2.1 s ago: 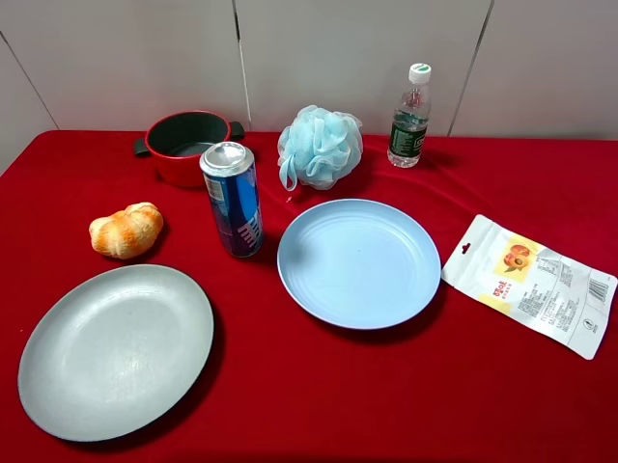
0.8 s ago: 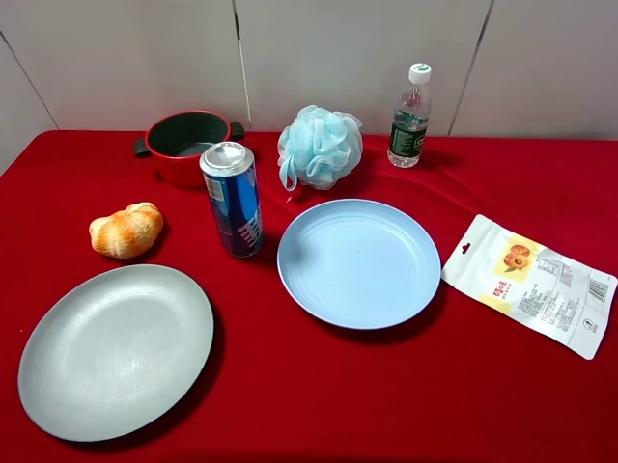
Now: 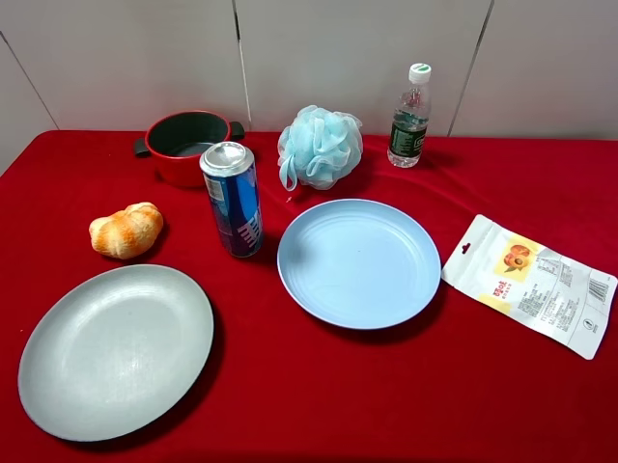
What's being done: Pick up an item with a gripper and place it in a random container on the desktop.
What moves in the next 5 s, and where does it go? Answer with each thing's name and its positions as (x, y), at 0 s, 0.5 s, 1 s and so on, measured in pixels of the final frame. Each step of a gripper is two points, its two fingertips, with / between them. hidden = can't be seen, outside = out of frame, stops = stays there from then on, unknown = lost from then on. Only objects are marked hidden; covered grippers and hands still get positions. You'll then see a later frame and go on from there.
black robot gripper: outside outside outside (93, 110)/(25, 77) (178, 138)/(107, 103) (223, 166)/(158, 133) (238, 193)/(177, 158) (242, 211)/(184, 175) (249, 215)/(194, 180) (249, 213)/(202, 182) (244, 210)/(209, 185)

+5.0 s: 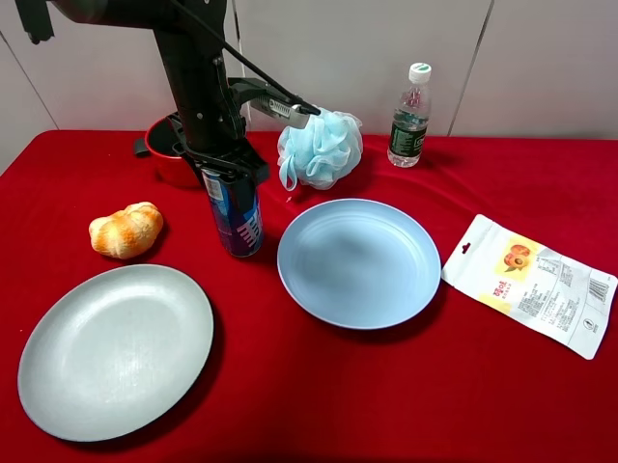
blue soda can: (233, 200) (232, 196) (234, 177) (247, 146) (266, 146) (299, 161) (334, 189) (347, 216) (353, 221) (357, 219) (358, 219)
black robot gripper: (244, 210)/(209, 185) (244, 206)/(208, 181) (247, 185)/(211, 161) (259, 152)/(223, 131) (279, 153)/(242, 131) (313, 170)/(276, 147) (348, 202)/(312, 175) (359, 232)/(326, 201) (365, 240)/(331, 208) (368, 239)/(335, 207) (371, 238)/(334, 203)

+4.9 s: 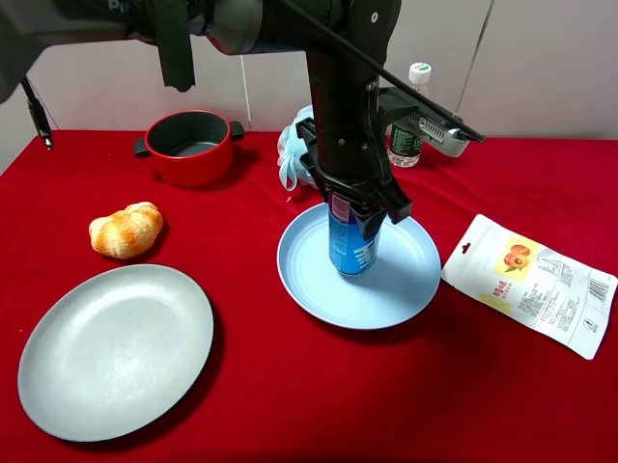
black robot gripper: (369, 238)/(335, 206) (379, 237)/(326, 188) (384, 230)/(327, 176) (398, 174)/(328, 122) (353, 118)/(276, 69) (154, 121)/(119, 79) (3, 123)/(0, 87) outside outside outside outside

